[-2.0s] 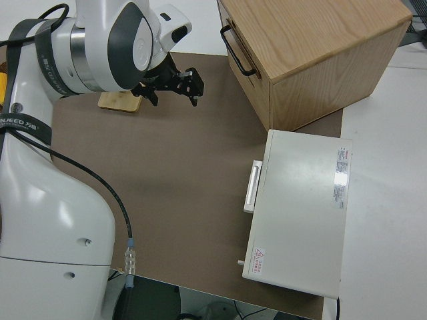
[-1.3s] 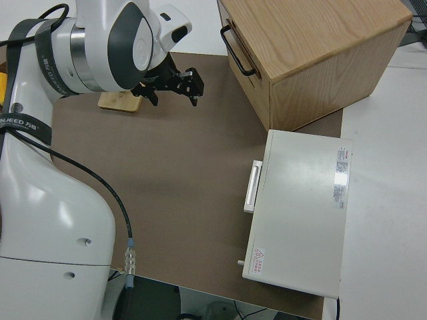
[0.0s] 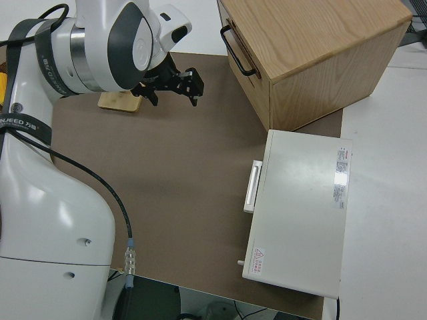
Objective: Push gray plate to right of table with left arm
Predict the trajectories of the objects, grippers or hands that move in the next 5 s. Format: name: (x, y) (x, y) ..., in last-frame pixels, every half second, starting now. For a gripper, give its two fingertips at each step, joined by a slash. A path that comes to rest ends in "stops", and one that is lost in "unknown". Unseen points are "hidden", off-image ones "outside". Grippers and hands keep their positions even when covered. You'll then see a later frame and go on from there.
gray plate: hidden hidden (83, 170) (109, 175) (138, 178) (159, 181) (164, 181) (168, 182) stops
left gripper: outside outside (64, 173)/(61, 173) (89, 178)/(86, 178) (117, 182)/(114, 182) (138, 184)/(135, 184) (146, 183)/(143, 182) (146, 179)/(143, 178) (116, 167)/(114, 166) (87, 155)/(84, 154) outside

